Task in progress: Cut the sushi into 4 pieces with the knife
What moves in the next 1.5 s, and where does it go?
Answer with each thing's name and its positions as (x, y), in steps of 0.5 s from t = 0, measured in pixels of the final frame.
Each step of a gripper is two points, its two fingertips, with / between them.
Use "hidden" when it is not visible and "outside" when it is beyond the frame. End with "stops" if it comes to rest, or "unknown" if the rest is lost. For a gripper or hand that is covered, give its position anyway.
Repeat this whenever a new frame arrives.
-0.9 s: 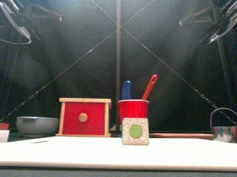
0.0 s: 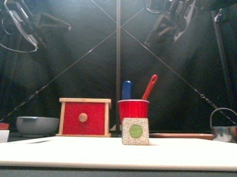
left gripper: (70, 28)/(46, 47) (70, 30)/(46, 48) (69, 31)/(45, 49) (68, 33)/(44, 51)
right gripper: (146, 45)/(154, 52) (143, 61)/(146, 63) (144, 75)/(148, 74) (156, 89)/(145, 90)

